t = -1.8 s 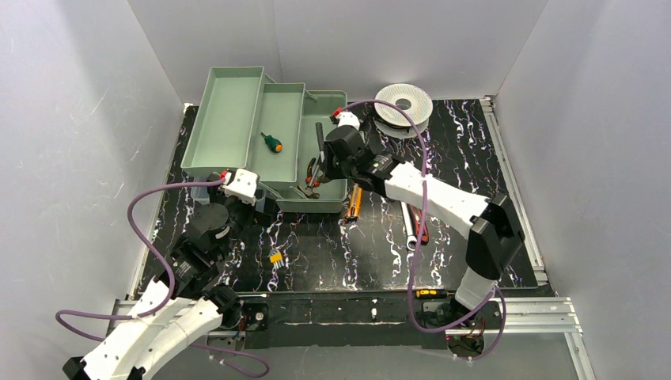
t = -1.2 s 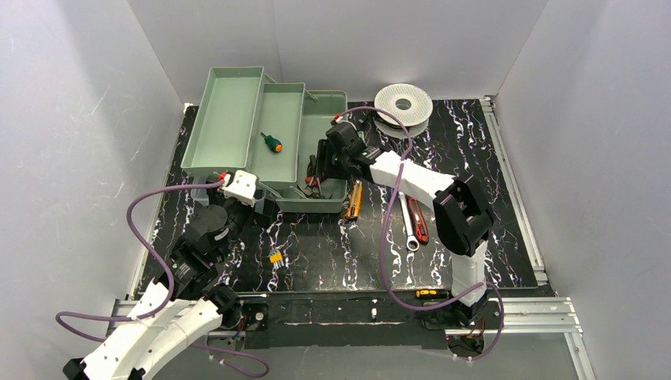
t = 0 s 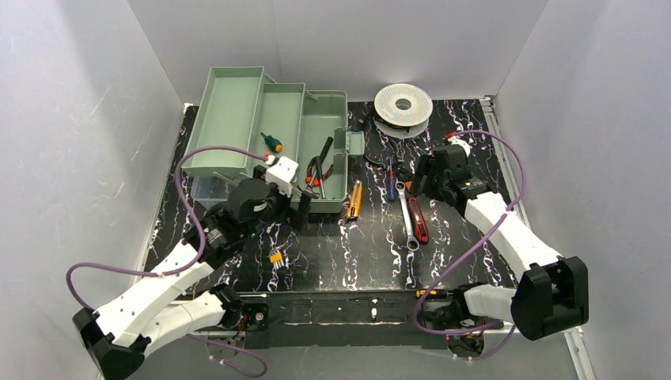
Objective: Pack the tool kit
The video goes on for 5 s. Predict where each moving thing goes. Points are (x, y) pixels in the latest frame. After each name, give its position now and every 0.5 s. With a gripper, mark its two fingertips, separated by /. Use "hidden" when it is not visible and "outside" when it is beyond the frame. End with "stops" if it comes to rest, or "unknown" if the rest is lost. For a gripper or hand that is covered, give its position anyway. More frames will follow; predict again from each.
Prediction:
red utility knife: (418, 220) (418, 220) (419, 221) (416, 220) (413, 218) (413, 200) (397, 191) (393, 190) (343, 164) hidden hidden
robot's left gripper: (284, 188)/(312, 205) (309, 200)/(333, 220) (306, 203)/(331, 223) (305, 203)/(330, 223) (307, 206)/(331, 225) (319, 210)/(342, 229) (362, 199)/(384, 217) (385, 209)/(386, 210) (310, 167)/(313, 168) (231, 145)/(234, 145) (215, 147)/(243, 151)
robot's right gripper: (413, 184)/(439, 193) (423, 196)/(444, 207) (408, 210)/(426, 217) (411, 209)/(421, 211) (407, 209)/(418, 211) (411, 181)/(421, 184) (390, 176)/(398, 179) (385, 173)/(398, 179) (406, 170)/(426, 182) (407, 180)/(428, 190) (418, 208)/(440, 223)

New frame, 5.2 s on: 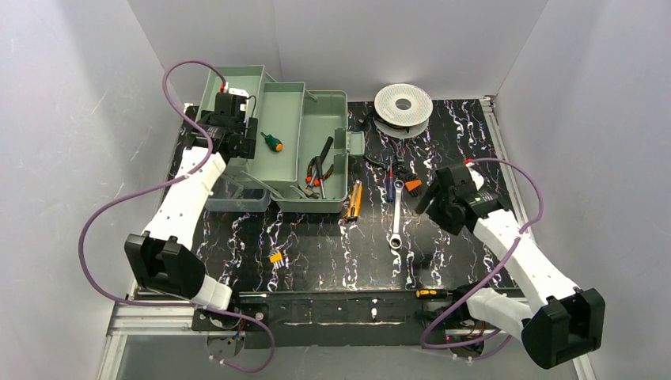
blue and red screwdriver: (391, 180) (391, 180) (391, 180) (390, 180) (390, 180) (379, 169) (368, 157) (367, 156) (366, 154) (340, 143) hidden
robot's left gripper: (215, 147)/(243, 151) (243, 142)/(275, 146) (272, 164)/(298, 171) (286, 176)/(308, 186) (287, 174)/(309, 185) (308, 183)/(328, 197) (339, 194)/(359, 201) (355, 185)/(371, 191) (364, 186)/(377, 191) (368, 190)/(370, 191) (273, 142)/(277, 142)
robot's right gripper: (418, 209)/(440, 224) (404, 208)/(426, 215) (395, 179)/(407, 180) (385, 180)/(396, 180) (386, 187)/(391, 187) (384, 187)/(389, 188) (371, 173)/(375, 175) (366, 169)/(369, 171) (365, 171)/(368, 173) (365, 170)/(376, 175) (377, 173)/(390, 177)

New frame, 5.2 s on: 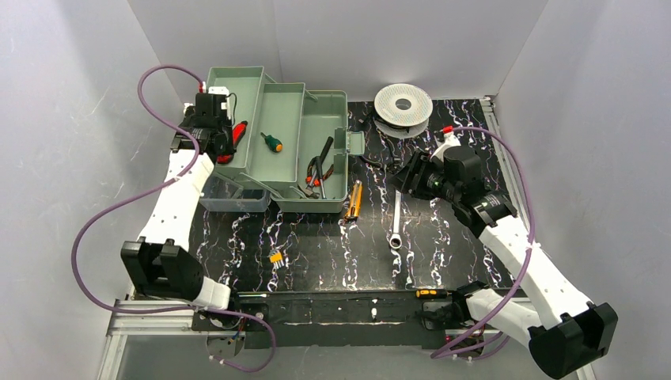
robot's left gripper: (220, 147)/(224, 147) (211, 147)/(239, 147) (201, 153)/(235, 147) (278, 150)/(308, 162) (286, 155)/(313, 173) (287, 159)/(314, 178) stops
robot's right gripper: (389, 178)/(405, 182) (397, 184)/(415, 187) (404, 189)/(426, 193) (406, 194)/(430, 197) (403, 178)/(426, 181) (404, 180)/(425, 183) (404, 179)/(422, 184) (408, 185)/(424, 191) (410, 185)/(432, 192) (410, 171)/(431, 178) (412, 180)/(424, 185)

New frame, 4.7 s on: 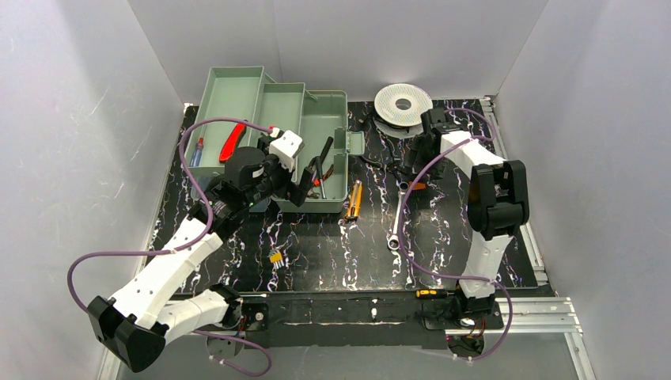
hex key set in orange holder: (417, 185) (416, 185) (414, 187) (413, 188) (414, 188) (414, 188) (413, 188) (385, 170) (362, 166) (310, 139) (287, 147)
robot's left gripper: (288, 161)/(314, 182) (288, 162)/(314, 182) (289, 163)/(315, 183) (291, 165)/(317, 186) (291, 165)/(317, 186) (289, 164)/(315, 185) (290, 164)/(316, 185) (317, 174)/(338, 199) (317, 156)/(342, 175) (232, 147)/(271, 154) (232, 155)/(270, 163)
robot's right gripper: (411, 171)/(431, 179) (412, 180)/(424, 184) (414, 179)/(419, 181) (410, 181)/(432, 192) (407, 179)/(427, 194) (418, 175)/(418, 175) (417, 182)/(417, 182) (380, 162)/(380, 162) (363, 156)/(363, 156) (298, 126)/(298, 126) (288, 145)/(305, 144)

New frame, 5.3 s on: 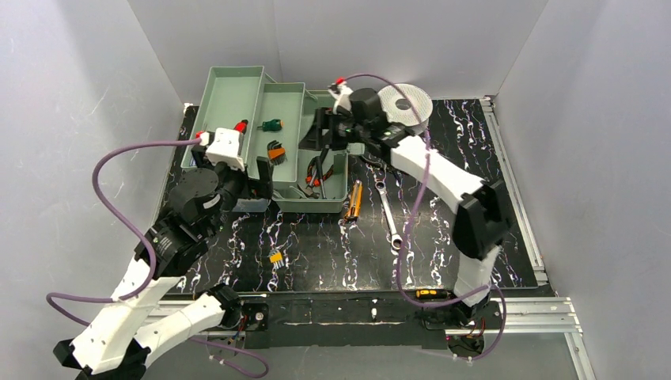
orange box cutter: (353, 200) (353, 200) (353, 200) (353, 200) (359, 203) (370, 207) (371, 207) (373, 209) (375, 193) (374, 184) (370, 182)
robot's left gripper: (236, 155)/(274, 164) (268, 162)/(300, 178) (265, 164)/(297, 182) (233, 166)/(270, 176) (206, 135)/(250, 139) (230, 146)/(269, 155) (243, 149)/(280, 159) (245, 152)/(282, 163) (278, 168)/(309, 183) (327, 173)/(350, 188) (354, 176)/(373, 190)
robot's right gripper: (299, 143)/(316, 143) (372, 179)/(397, 180) (377, 195)/(405, 197) (359, 196)/(383, 198) (353, 196)/(374, 199) (372, 200)/(374, 200) (365, 197)/(386, 200) (364, 205)/(378, 207) (370, 200)/(380, 202) (373, 184)/(383, 185) (366, 183)/(374, 184)

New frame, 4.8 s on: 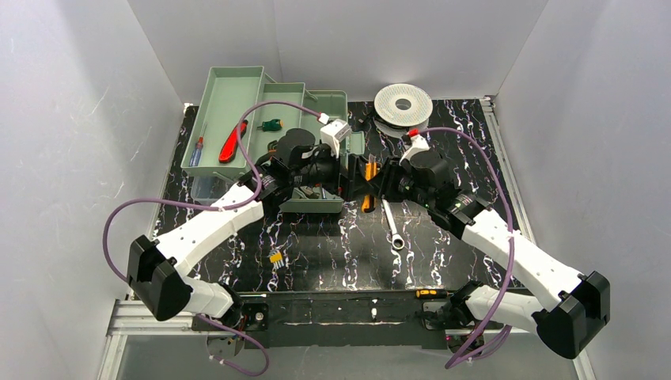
orange box cutter: (369, 185) (370, 176) (362, 168) (351, 160) (341, 156) (331, 153) stops
black pliers: (383, 164) (383, 164) (383, 164) (383, 164) (383, 164) (383, 164) (383, 164) (383, 164) (385, 165) (394, 168) (406, 172)
robot's left gripper: (355, 177)/(374, 190) (354, 191)/(371, 200) (367, 197)/(370, 198) (331, 172)/(335, 173) (316, 142)/(321, 142) (313, 131)/(338, 134) (298, 158)/(326, 167) (272, 196)/(300, 207) (270, 193)/(299, 206) (271, 192)/(298, 206) (276, 190)/(303, 205)
robot's right gripper: (365, 183)/(374, 184) (366, 175)/(374, 177) (362, 173)/(371, 175) (388, 169)/(410, 176) (414, 175)/(439, 183) (401, 181)/(428, 185) (385, 199)/(408, 200) (373, 170)/(392, 168) (373, 166)/(388, 159) (377, 166)/(385, 162) (395, 177)/(396, 176)

